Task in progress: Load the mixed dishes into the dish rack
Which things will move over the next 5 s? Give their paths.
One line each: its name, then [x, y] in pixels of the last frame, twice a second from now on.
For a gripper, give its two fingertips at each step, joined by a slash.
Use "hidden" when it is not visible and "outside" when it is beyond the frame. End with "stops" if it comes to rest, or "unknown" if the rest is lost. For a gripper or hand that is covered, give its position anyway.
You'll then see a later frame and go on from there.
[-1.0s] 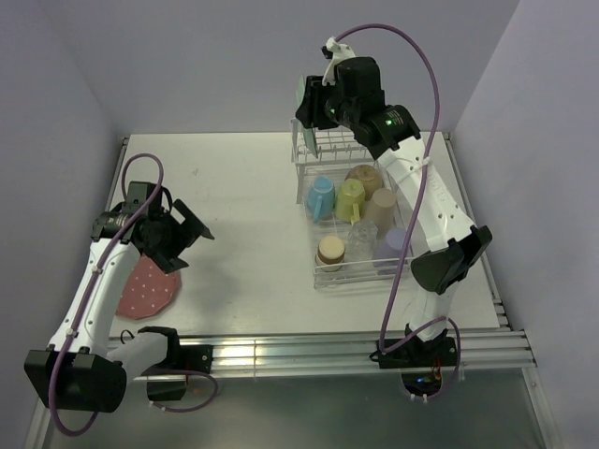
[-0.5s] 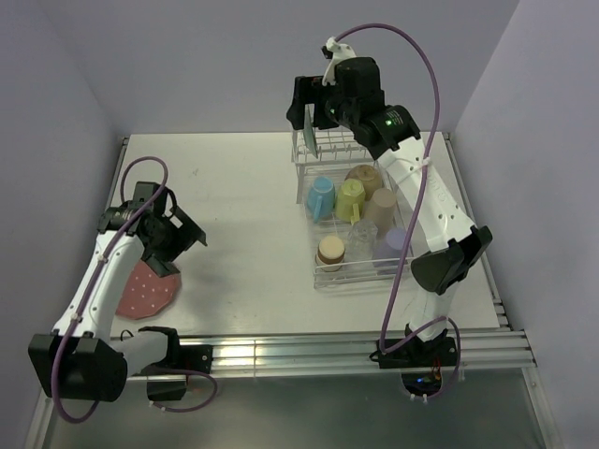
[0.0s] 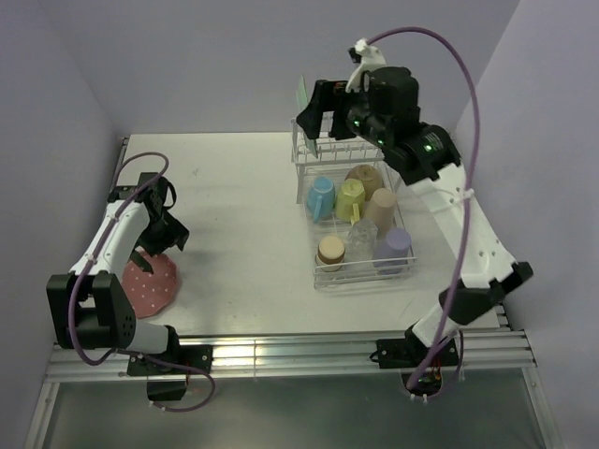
pink polka-dot plate: [142, 284] [142, 285] [130, 290] [154, 223] [180, 222] [205, 222] [221, 231] [224, 235] [260, 218] [367, 120] [393, 76]
robot's left gripper: [152, 271]/[179, 250] [149, 277]/[177, 263] [161, 274]/[161, 274] [174, 205]/[174, 204] [184, 194]/[184, 194] [200, 195]/[200, 195] [209, 202]/[209, 202] [214, 212]/[213, 195] [182, 161]/[189, 124] [192, 224]/[206, 190] [194, 238]/[210, 206]
robot's right gripper: [297, 119]/[331, 115] [337, 134]/[371, 125] [347, 145]/[382, 138] [308, 164]/[342, 151] [278, 189]/[310, 173] [233, 241]/[263, 215] [217, 259]/[246, 230] [233, 241]/[240, 234] [264, 237]/[271, 231] [378, 124]/[390, 122] [405, 69]/[416, 69]

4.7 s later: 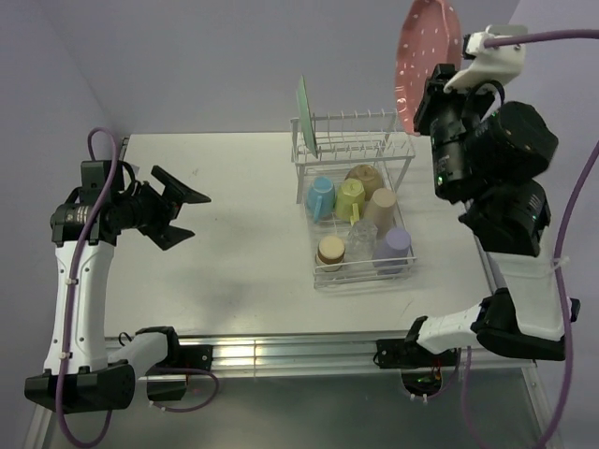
pink polka-dot plate: [428, 64] [362, 88] [364, 104] [365, 108] [360, 108] [357, 111] [356, 114] stops
robot's left gripper: [193, 231]/[208, 199] [196, 243]/[212, 212] [198, 240]/[214, 210] [199, 240]/[215, 210] [199, 240]/[215, 209] [199, 243]/[215, 213] [200, 244]/[215, 214] [201, 246]/[216, 215] [201, 247]/[216, 216] [201, 252]/[217, 222] [234, 261]/[255, 234]
robot's right gripper: [429, 76]/[441, 77] [371, 90]/[380, 89] [377, 102]/[385, 101] [371, 110]/[379, 109] [369, 109]/[377, 108] [359, 115]/[367, 115] [358, 119]/[365, 118] [348, 114]/[374, 112] [350, 110]/[383, 108] [361, 106]/[400, 108] [356, 211]/[391, 211]

